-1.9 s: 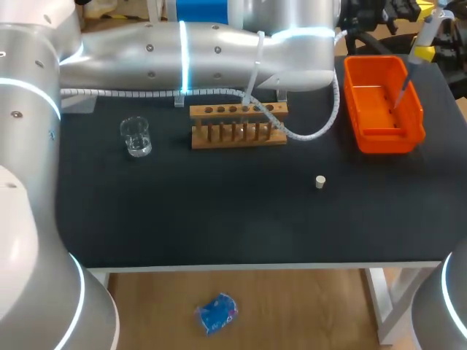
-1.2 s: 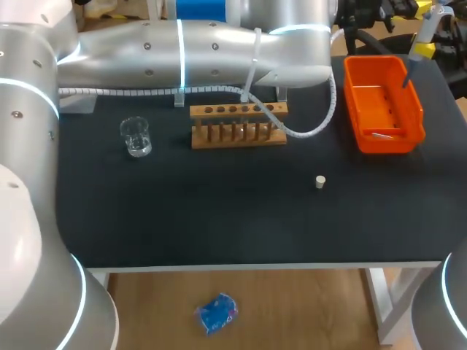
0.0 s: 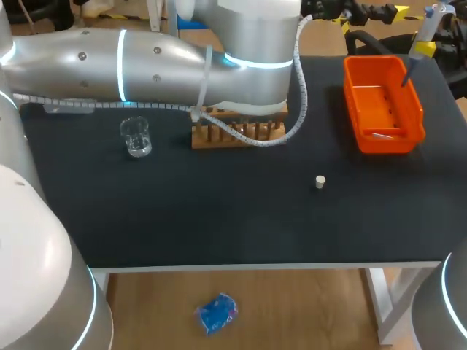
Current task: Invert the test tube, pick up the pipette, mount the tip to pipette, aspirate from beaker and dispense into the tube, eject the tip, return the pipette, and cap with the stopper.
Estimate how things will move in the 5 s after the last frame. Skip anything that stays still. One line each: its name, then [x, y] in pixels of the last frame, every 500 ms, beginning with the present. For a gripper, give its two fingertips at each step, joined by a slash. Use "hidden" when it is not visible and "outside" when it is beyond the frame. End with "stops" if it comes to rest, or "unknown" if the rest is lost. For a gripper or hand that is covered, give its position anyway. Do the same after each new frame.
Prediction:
grey and blue pipette: [425, 38] [425, 38] [425, 38] [425, 38] [425, 38] [425, 38] [425, 38] [425, 38] [404, 37] [339, 57] [320, 73]
robot's left gripper: outside/[407, 7] outside/[404, 5] [345, 26]/[370, 52] [317, 59]/[337, 87] [315, 60]/[334, 88] [288, 78]/[303, 111] [260, 83]/[271, 116] [254, 86]/[266, 121] stops
robot's right gripper: [413, 44]/[411, 37] [413, 44]/[411, 37] [413, 44]/[411, 37] [413, 44]/[411, 37] [413, 44]/[411, 37] [413, 44]/[411, 37] [413, 44]/[411, 37] [413, 44]/[411, 37] [392, 46]/[390, 38] [328, 68]/[324, 60] [316, 79]/[312, 72]

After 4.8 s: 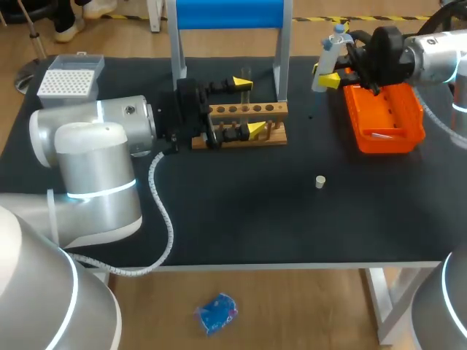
grey and blue pipette: [326, 66] [312, 85] [290, 107] [285, 108] [281, 110] [273, 110] [264, 108] [258, 107] stops
robot's left gripper: [253, 86]/[265, 122] [254, 91]/[266, 123] [255, 87]/[266, 118] [255, 87]/[266, 118] [255, 87]/[267, 118] [255, 87]/[266, 118] [255, 87]/[267, 118] [256, 87]/[269, 118] [259, 90]/[270, 117] [261, 95]/[267, 111] [262, 97]/[266, 106]
robot's right gripper: [316, 79]/[312, 71] [311, 91]/[307, 83] [281, 121]/[276, 113] [278, 123]/[273, 115] [271, 124]/[268, 115] [261, 126]/[258, 117] [253, 122]/[250, 113] [246, 121]/[243, 112] stops

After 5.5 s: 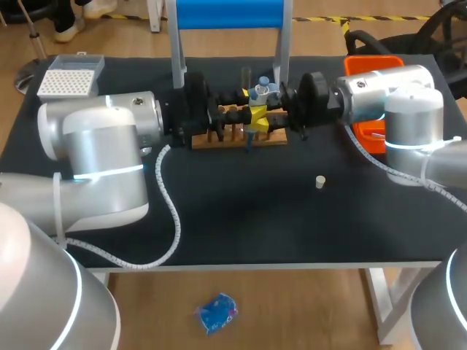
grey and blue pipette: [255, 110] [254, 107] [238, 90] [224, 81] [214, 76] [203, 58] [195, 43] [192, 34] [193, 29] [194, 26] hidden
robot's left gripper: [263, 98]/[266, 107] [263, 98]/[267, 106] [246, 80]/[250, 88] [228, 67]/[234, 75] [220, 66]/[227, 74] [201, 41]/[210, 46] [193, 30]/[203, 34] [186, 17]/[196, 19] [185, 14]/[196, 17] [187, 14]/[198, 16] [187, 18]/[197, 18]
robot's right gripper: [245, 123]/[242, 114] [248, 127]/[241, 110] [267, 130]/[257, 101] [289, 122]/[282, 93] [290, 119]/[285, 91] [306, 99]/[313, 76] [296, 83]/[311, 63] [273, 69]/[290, 51] [252, 54]/[270, 38] [245, 53]/[263, 37] [244, 48]/[263, 32]

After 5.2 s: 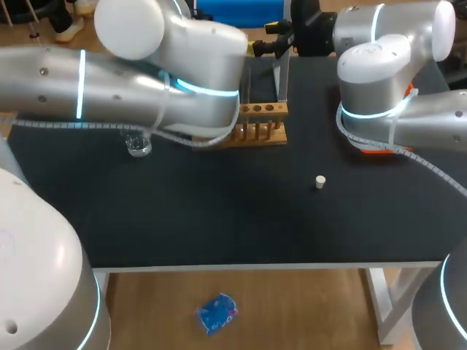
robot's left gripper: [185, 15]/[195, 15] [182, 8]/[192, 8] [181, 5]/[191, 5] outside/[188, 0] [178, 0]/[188, 0] [178, 4]/[188, 5] [180, 8]/[189, 9] [182, 13]/[192, 14] [183, 17]/[192, 17] [182, 17]/[194, 18] [173, 17]/[206, 18]

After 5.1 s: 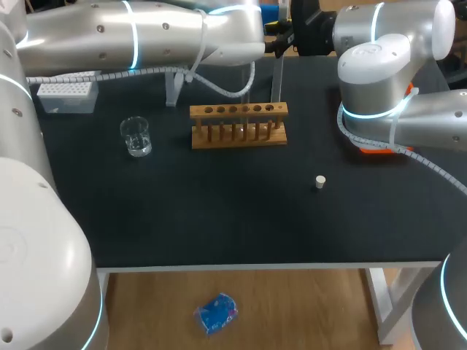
robot's left gripper: [174, 18]/[207, 19] [176, 25]/[210, 25] [179, 30]/[213, 31] [182, 38]/[216, 43] [185, 41]/[215, 53] [185, 43]/[213, 54] [193, 44]/[215, 66] [199, 49]/[215, 76] [200, 49]/[216, 75] [204, 47]/[219, 71] [202, 50]/[213, 73]

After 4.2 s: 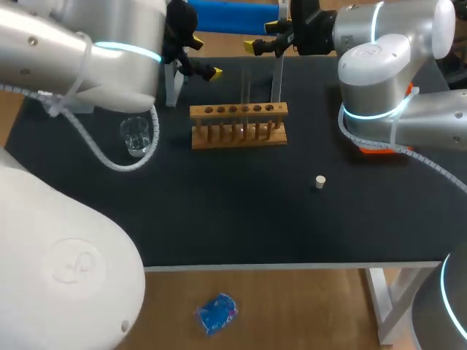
robot's left gripper: [203, 47]/[219, 71] [205, 47]/[218, 70] [201, 52]/[210, 73] [201, 51]/[209, 72] [208, 54]/[218, 76] [216, 57]/[225, 79] stops
robot's right gripper: [243, 45]/[262, 29] [243, 45]/[262, 29] [243, 45]/[262, 29] [243, 45]/[262, 29] [244, 44]/[262, 28] [266, 54]/[282, 34] [296, 76]/[306, 54] [305, 79]/[313, 56] [340, 115]/[346, 88] [374, 139]/[379, 108] [367, 153]/[372, 122]

